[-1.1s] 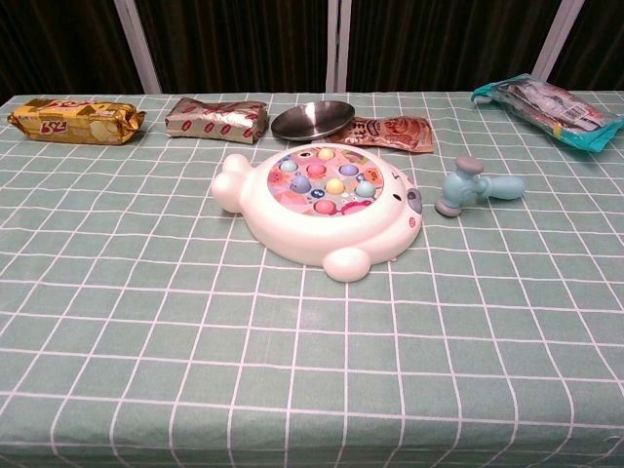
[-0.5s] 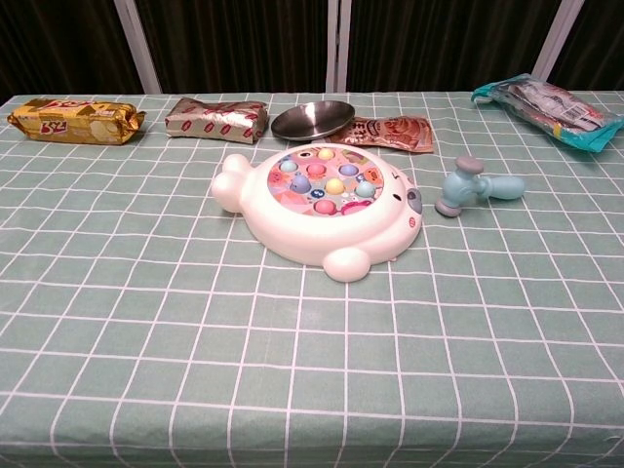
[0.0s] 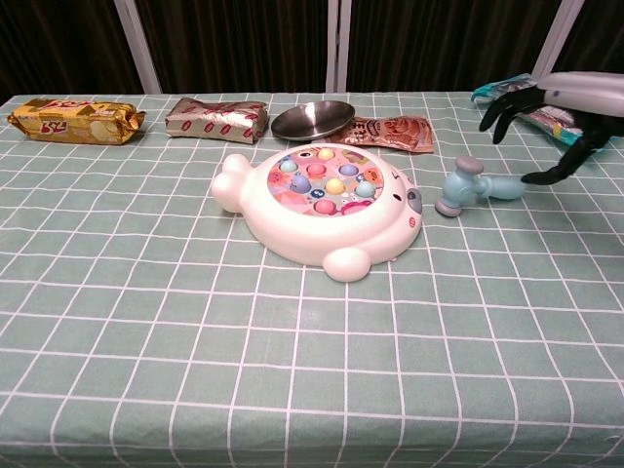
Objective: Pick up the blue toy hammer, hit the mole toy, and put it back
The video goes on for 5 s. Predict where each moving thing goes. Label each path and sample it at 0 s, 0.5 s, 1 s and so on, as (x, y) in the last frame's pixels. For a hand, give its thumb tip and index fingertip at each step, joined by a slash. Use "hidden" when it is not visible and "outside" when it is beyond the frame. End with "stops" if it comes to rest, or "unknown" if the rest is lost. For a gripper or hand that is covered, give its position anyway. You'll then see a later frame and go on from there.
blue toy hammer: (476, 186) (476, 186) (476, 186) (476, 184) (481, 184) (478, 165) (427, 141) (392, 159) (367, 150) (348, 139) (331, 150)
five-fingered robot hand: (523, 179)/(482, 130) (481, 196)/(464, 165) (475, 193)/(469, 170) (475, 192)/(476, 177) (480, 193)/(482, 177) (477, 174)/(480, 160) (430, 149)/(429, 133) (392, 167)/(390, 151) (365, 157)/(364, 142) (346, 146)/(345, 132) (329, 157)/(328, 142)

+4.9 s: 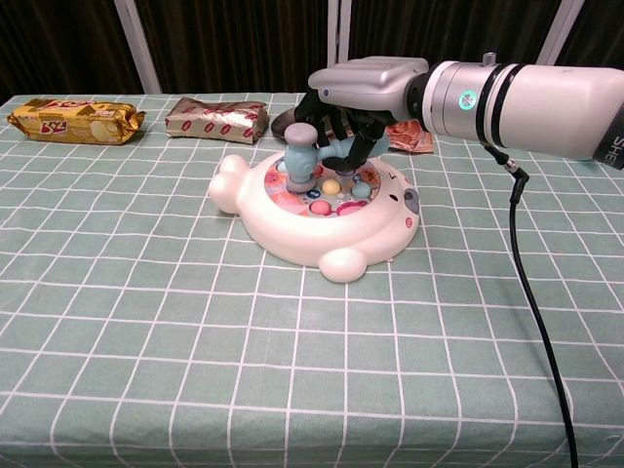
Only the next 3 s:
blue toy hammer: (326, 155) (353, 129) (349, 130) (367, 142) (435, 134) (478, 170) (476, 181)
five-fingered robot hand: (324, 162)/(323, 147) (350, 137)/(351, 123) (346, 137)/(347, 123) (364, 150)/(366, 137) (432, 142)/(433, 128) (476, 178)/(477, 162) (475, 187)/(472, 171)

